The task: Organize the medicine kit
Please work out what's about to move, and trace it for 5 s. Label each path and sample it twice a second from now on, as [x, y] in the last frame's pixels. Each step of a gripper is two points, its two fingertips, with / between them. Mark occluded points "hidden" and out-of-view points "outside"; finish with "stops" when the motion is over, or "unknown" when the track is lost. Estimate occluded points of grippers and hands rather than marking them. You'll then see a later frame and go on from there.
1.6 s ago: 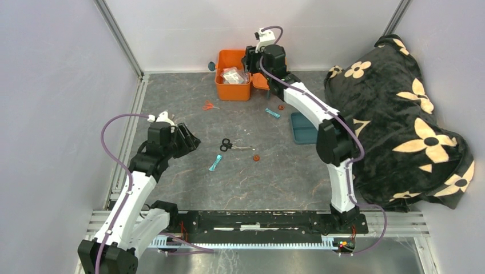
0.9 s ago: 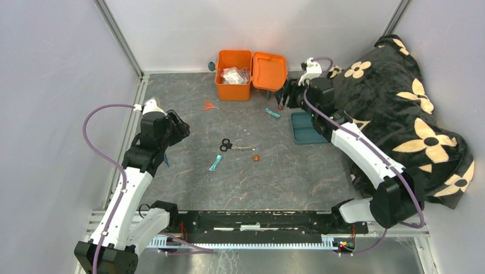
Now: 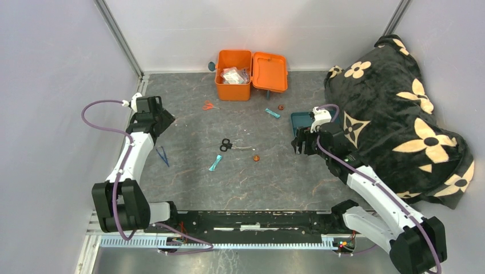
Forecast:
teal divided tray: [314, 127] [315, 127] [316, 127] [315, 129] [312, 136] [308, 140] stops
clear packet with teal edge: hidden hidden hidden hidden hidden [165, 120] [165, 120] [165, 120] [165, 119] [173, 117] [191, 105]
robot's left gripper: [162, 126]/[171, 118] [168, 129]/[177, 121] [175, 132]/[184, 125] [176, 132]/[185, 125] [176, 133]/[185, 126] [163, 138]/[171, 128] [153, 126]/[160, 117] [156, 129]/[162, 121] [158, 124]/[161, 120] [161, 120]/[161, 120] [186, 107]/[186, 107]
robot's right gripper: [292, 142]/[307, 139] [289, 135]/[305, 133] [284, 133]/[300, 131] [280, 141]/[295, 138] [283, 159]/[296, 156] [289, 143]/[305, 140] [285, 149]/[300, 146] stops

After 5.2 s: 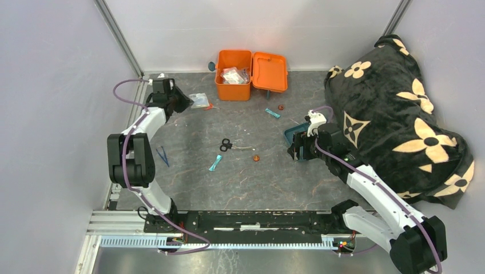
clear packet with teal edge: [198, 100] [228, 112] [234, 115] [234, 115] [235, 116] [233, 116] [232, 114] [235, 89] [234, 81] [233, 77] [234, 77]
robot's left gripper: [194, 101]/[194, 101] [215, 58]/[215, 58] [218, 89]/[220, 86] [222, 111]/[230, 107] [223, 118]/[232, 113] [225, 117]/[229, 115] [226, 115]/[226, 115] [231, 78]/[231, 78] [227, 67]/[233, 64] [209, 77]/[218, 73] [195, 115]/[208, 110]
robot's right gripper: [288, 150]/[303, 146] [290, 150]/[305, 146] [291, 150]/[306, 146] [290, 151]/[306, 147] [291, 151]/[306, 147] [291, 150]/[307, 147] [291, 150]/[307, 147] [291, 150]/[307, 147] [294, 152]/[310, 148] [296, 150]/[312, 147] [300, 148]/[317, 145]

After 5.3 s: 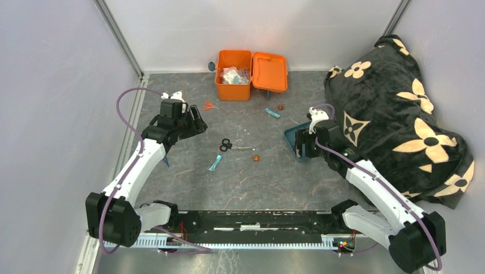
teal divided tray: [310, 139] [311, 139] [310, 139] [306, 143] [303, 148] stops
robot's left gripper: [193, 130]/[206, 126] [188, 131]/[202, 127] [187, 131]/[201, 127] stops
robot's right gripper: [293, 148]/[310, 145] [279, 146]/[296, 140] [277, 144]/[292, 137] [269, 154]/[282, 145] [275, 161]/[289, 150] [277, 112]/[292, 110] [274, 102]/[288, 102] [277, 107]/[288, 107] [279, 106]/[286, 106] [280, 106]/[285, 106] [290, 99]/[295, 99]

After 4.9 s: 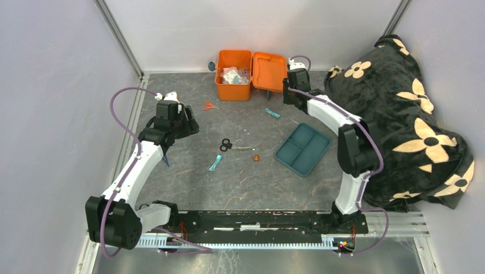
robot's right gripper: [286, 97]/[291, 97] [304, 119]/[310, 119] [301, 129]/[307, 129] [299, 131]/[309, 130] [274, 140]/[285, 136] [256, 159]/[268, 152] [252, 160]/[262, 154] [254, 158]/[260, 154] [255, 149]/[259, 147] [290, 131]/[294, 130] [297, 135]/[301, 134]

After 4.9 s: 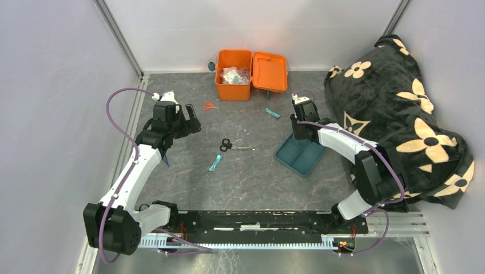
black-handled scissors: [235, 145] [235, 145] [235, 145] [235, 145] [235, 145] [235, 145] [235, 145] [242, 148] [249, 150] stops
robot's left gripper: [179, 130]/[199, 124] [178, 130]/[198, 124] [178, 130]/[198, 124] [178, 130]/[198, 123] [178, 129]/[198, 123] [177, 129]/[197, 123] [175, 129]/[195, 122] [181, 131]/[200, 125] [187, 136]/[205, 129] stops
robot's right gripper: [297, 134]/[301, 133] [295, 137]/[299, 136] [293, 135]/[302, 134] [266, 132]/[274, 127] [243, 148]/[250, 138] [234, 149]/[239, 138] [238, 151]/[242, 143] [245, 150]/[246, 148] [255, 157]/[256, 157] [255, 153]/[256, 152] [273, 146]/[273, 146]

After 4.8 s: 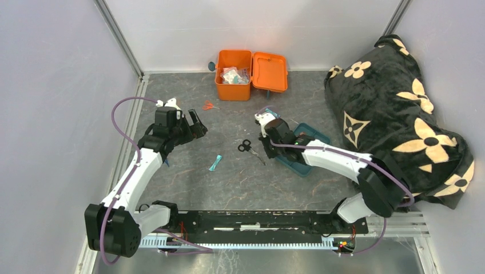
robot's left gripper: [188, 136]/[206, 129] [189, 136]/[207, 129] [189, 136]/[207, 129] [188, 136]/[206, 129] [188, 136]/[206, 129] [188, 136]/[206, 129] [188, 137]/[206, 130] [197, 141]/[214, 134] [223, 145]/[236, 140] [238, 147]/[245, 143] [245, 144]/[245, 144]
robot's right gripper: [266, 149]/[266, 149] [258, 149]/[262, 146] [252, 155]/[258, 149] [254, 154]/[255, 153] [255, 152]/[255, 152] [254, 152]/[256, 149] [251, 155]/[256, 151] [252, 153]/[252, 153] stops

